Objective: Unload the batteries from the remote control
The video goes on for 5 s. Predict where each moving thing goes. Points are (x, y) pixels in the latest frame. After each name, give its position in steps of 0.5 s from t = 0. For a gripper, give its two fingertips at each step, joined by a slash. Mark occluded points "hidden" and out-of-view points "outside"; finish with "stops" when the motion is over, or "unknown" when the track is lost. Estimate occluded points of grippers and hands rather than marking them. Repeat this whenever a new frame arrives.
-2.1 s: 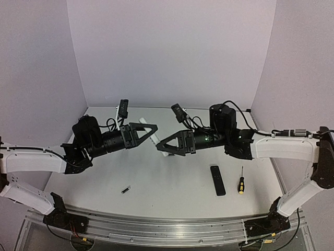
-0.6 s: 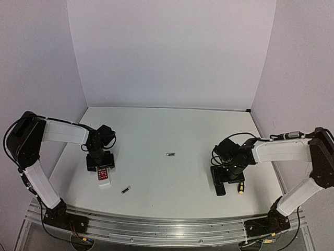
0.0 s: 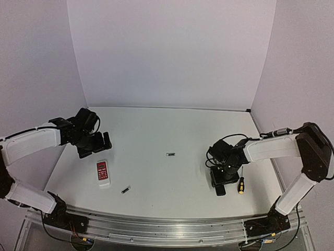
black remote control: (218, 180) (208, 178) (190, 174) (177, 174) (170, 174) (168, 170) (166, 166) (164, 162) (163, 162) stops
black battery cover: (220, 190) (212, 188) (199, 185) (191, 186) (185, 185) (183, 177) (182, 169) (181, 161) (179, 160) stops
robot's left gripper: (91, 152)/(111, 146) (94, 142)/(111, 135) (132, 142)/(131, 156) (166, 151)/(154, 172) (164, 160)/(157, 171) (160, 165)/(159, 168) (160, 162)/(159, 165) (154, 163)/(154, 163) stops
robot's right gripper: (213, 185)/(224, 183) (209, 183)/(215, 181) (188, 175)/(191, 176) (177, 177)/(179, 180) (171, 174)/(173, 178) (171, 172)/(172, 177) (175, 155)/(180, 161) (192, 156)/(200, 156) (177, 161)/(186, 162) (171, 162)/(179, 163) (171, 162)/(175, 162)

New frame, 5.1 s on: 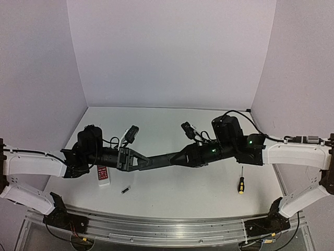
black remote control: (161, 161) (160, 162) (158, 163) (157, 165) (155, 166) (154, 169) (153, 170) stops
black battery cover: (177, 159) (176, 160) (174, 160) (173, 162) (172, 162) (170, 166) (170, 168) (170, 168) stops
robot's left gripper: (151, 163)/(152, 163) (149, 164)/(149, 164) (148, 165)/(149, 164) (148, 166)/(149, 166) (146, 168)/(147, 167) (145, 170)/(146, 169) (146, 172)/(147, 170) stops
robot's right gripper: (171, 162)/(174, 162) (173, 161)/(179, 161) (173, 161)/(180, 161) (169, 163)/(177, 164) (180, 160)/(189, 153) (185, 178)/(185, 155) (175, 179)/(172, 155) (170, 179)/(167, 159) (171, 178)/(167, 161) (171, 178)/(168, 163) (170, 177)/(168, 164)

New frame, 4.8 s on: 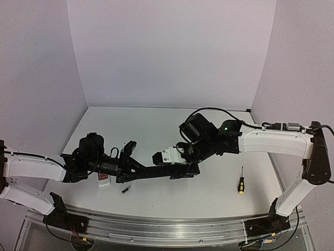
black remote control: (154, 172) (154, 172) (153, 173) (152, 173) (148, 176) (151, 181) (162, 186) (164, 183) stops
black battery cover: (171, 170) (171, 170) (169, 172) (171, 171) hidden hidden (211, 178) stops
robot's left gripper: (148, 173)/(149, 172) (148, 173)/(149, 172) (146, 173)/(146, 172) (145, 173)/(146, 171) (140, 176)/(140, 175) (143, 183)/(144, 182) (156, 185)/(157, 184) (158, 181)/(160, 180) (147, 174)/(162, 168) (137, 168)/(154, 163) (145, 179)/(163, 173)
robot's right gripper: (171, 178)/(168, 163) (170, 176)/(169, 166) (169, 176)/(168, 167) (170, 174)/(169, 165) (194, 168)/(193, 160) (205, 166)/(209, 160) (210, 180)/(215, 176) (210, 178)/(219, 171) (213, 165)/(229, 158) (225, 158)/(244, 156) (233, 159)/(253, 160)

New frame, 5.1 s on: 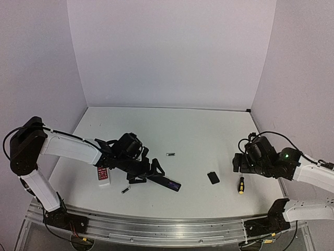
black and yellow screwdriver: (242, 182) (242, 182) (242, 182) (242, 182) (242, 182) (242, 182) (242, 182) (242, 182) (242, 182) (235, 180) (207, 177)
robot's left gripper: (146, 180)/(164, 174) (151, 180)/(168, 174) (168, 172)/(184, 168) (179, 179)/(194, 178) (177, 172)/(194, 172) (164, 169)/(181, 170) (156, 174)/(174, 174) (150, 157)/(169, 156) (128, 157)/(148, 153) (129, 154)/(147, 151) (154, 153)/(165, 156)
robot's right gripper: (234, 161)/(253, 162) (236, 165)/(255, 166) (237, 165)/(257, 167) (238, 165)/(257, 167) (238, 170)/(258, 172) (239, 172)/(259, 174) (240, 172)/(259, 174) (241, 177)/(260, 180) (238, 186)/(246, 188) (240, 178)/(243, 179) (211, 180)/(212, 180)

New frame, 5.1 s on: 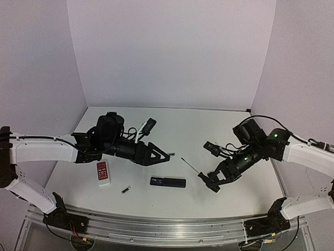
black and yellow screwdriver: (203, 177) (197, 177) (195, 178) (194, 179) (188, 175) (181, 155) (183, 150) (185, 147) (187, 154) (194, 162) (195, 169)
robot's left gripper: (160, 156)/(169, 158) (173, 162)/(174, 160) (175, 167)/(176, 165) (177, 165)/(177, 165) (167, 166)/(167, 166) (160, 151)/(160, 151) (161, 148)/(161, 147) (164, 145)/(164, 145) (153, 161)/(163, 153) (144, 177)/(159, 170) (146, 176)/(161, 170)
robot's right gripper: (207, 184)/(208, 184) (203, 185)/(203, 184) (200, 185)/(200, 185) (200, 185)/(200, 185) (195, 164)/(203, 162) (188, 146)/(194, 156) (184, 142)/(185, 151) (184, 144)/(185, 145) (187, 151)/(188, 153) (202, 169)/(204, 170) (198, 182)/(200, 182)

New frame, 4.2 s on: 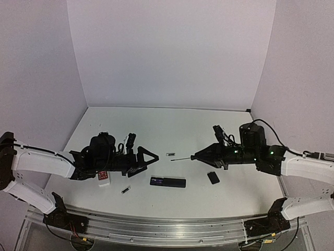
black and yellow screwdriver: (194, 157) (194, 165) (195, 172) (194, 177) (190, 172) (185, 172) (184, 173) (183, 172) stops
robot's left gripper: (146, 167)/(158, 158) (145, 176)/(160, 169) (148, 177)/(163, 171) (152, 180)/(166, 173) (152, 181)/(166, 174) (152, 184)/(167, 176) stops
robot's right gripper: (196, 156)/(197, 157) (201, 175)/(203, 175) (196, 181)/(198, 181) (195, 176)/(197, 177) (189, 171)/(191, 171) (183, 171)/(185, 172) (183, 174)/(184, 174) (182, 174)/(184, 174) stops

